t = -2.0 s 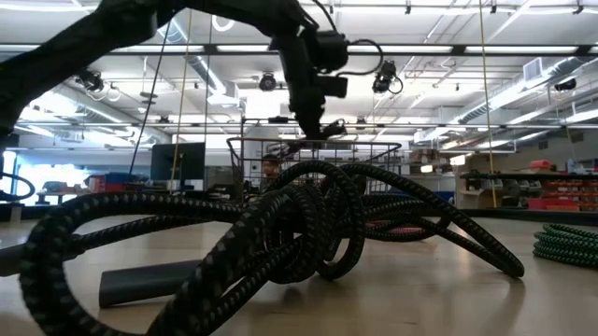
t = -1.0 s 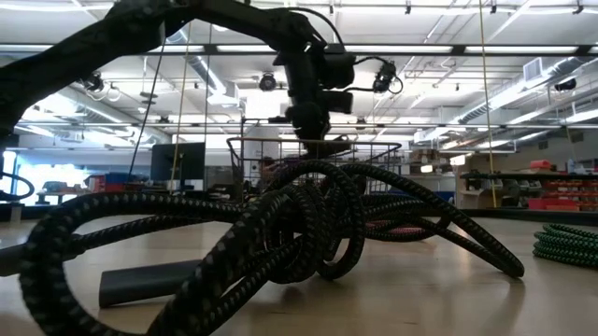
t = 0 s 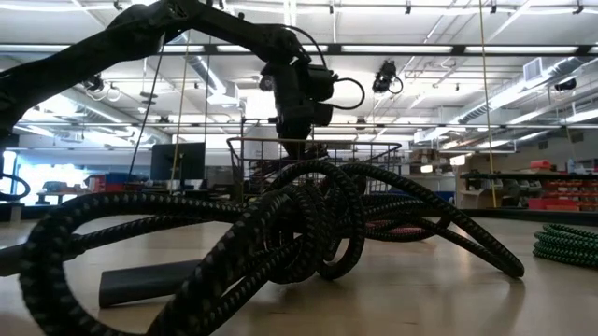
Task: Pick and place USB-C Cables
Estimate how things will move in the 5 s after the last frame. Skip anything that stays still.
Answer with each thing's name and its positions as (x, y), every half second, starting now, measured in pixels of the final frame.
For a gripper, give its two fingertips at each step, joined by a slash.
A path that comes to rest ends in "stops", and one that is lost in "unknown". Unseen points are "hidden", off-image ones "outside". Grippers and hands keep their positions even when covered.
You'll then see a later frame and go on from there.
dark braided cable bundle: (292, 163) (295, 174) (297, 184) (299, 189) hidden hidden hidden hidden hidden hidden hidden
robot's left gripper: (302, 169)/(302, 168) (302, 179)/(302, 179) (303, 190)/(303, 189) (302, 191)/(302, 190) (305, 192)/(305, 190) (304, 189)/(307, 185) (310, 133)/(314, 127) (301, 26)/(305, 12) outside outside outside

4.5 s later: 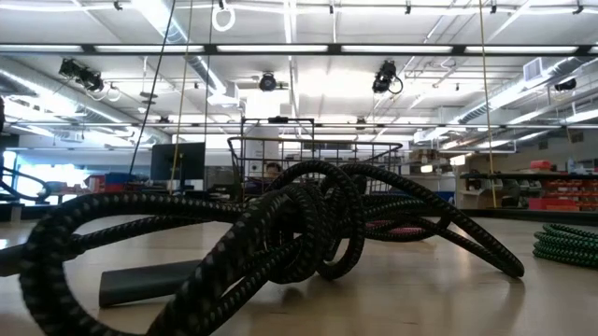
robot's right gripper: outside outside outside outside/(467, 0) (504, 28)/(510, 47) (577, 43)/(588, 55) outside outside outside outside outside

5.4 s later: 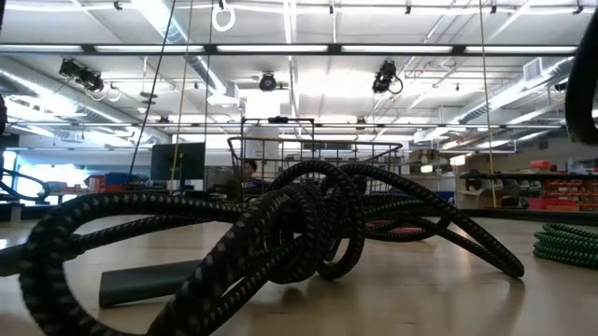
blue braided cable bundle: hidden (527, 147) (394, 25) (341, 49) (346, 118) (336, 134) (332, 139) (337, 154) (340, 176) hidden hidden
robot's right gripper: outside (527, 153)/(529, 154) (391, 32)/(392, 34) (339, 45)/(340, 46) (351, 128)/(351, 129) (347, 145)/(347, 146) (342, 148)/(342, 149) (360, 172)/(359, 172) (359, 172)/(356, 172) (322, 85)/(322, 84) outside

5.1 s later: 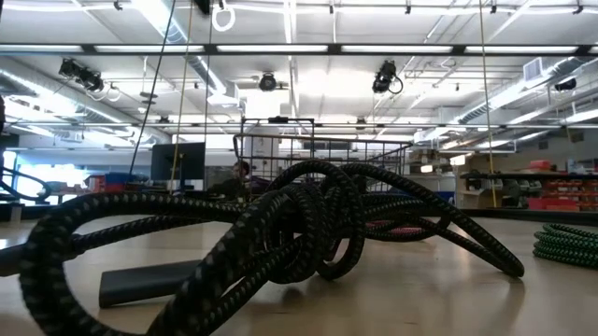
red braided cable bundle: hidden hidden hidden hidden hidden hidden hidden hidden hidden (292, 147) (318, 64)
robot's left gripper: (208, 13)/outside (234, 132)/(204, 137) (268, 134)/(246, 145) (267, 177)/(239, 188) (276, 187)/(247, 198) (275, 189)/(236, 202) (275, 197)/(237, 211) (280, 221)/(242, 235) (252, 233)/(248, 234) (292, 162)/(290, 162) (334, 29)/(333, 28)

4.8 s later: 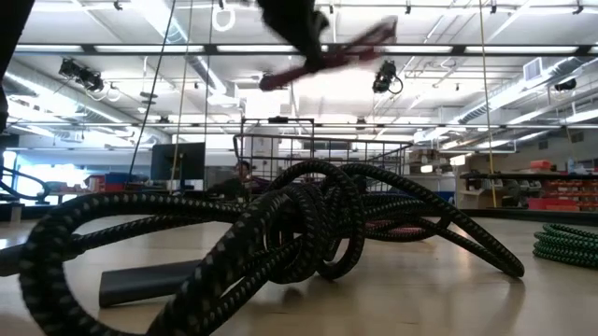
red braided cable bundle: (330, 59) (301, 71) (283, 91) (298, 141) (297, 159) (296, 168) (295, 176) (294, 182) stops
robot's left gripper: (320, 75)/(319, 74) (317, 29)/(318, 29) (284, 92)/(285, 92) (307, 142)/(308, 142) (298, 166)/(299, 165) (297, 169)/(298, 168) (301, 177)/(304, 175) (315, 157)/(324, 149) (322, 2)/outside outside outside

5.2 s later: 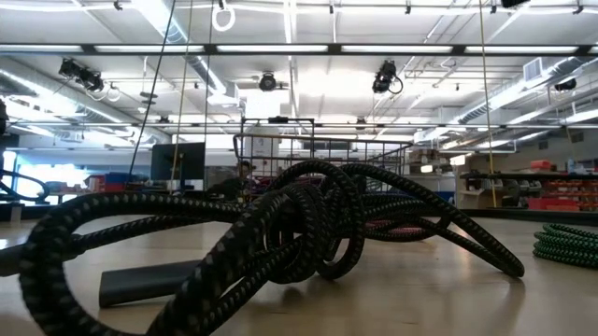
green braided cable bundle: (585, 246) (585, 246) (585, 246) (585, 246) (555, 190) (518, 118) (474, 65) (403, 80) (344, 100) (329, 139) (331, 156)
robot's right gripper: outside/(509, 0) outside outside outside outside outside (462, 48)/(463, 48) (402, 51)/(402, 51) (336, 104)/(337, 105) (325, 141)/(325, 141) (341, 159)/(341, 159)

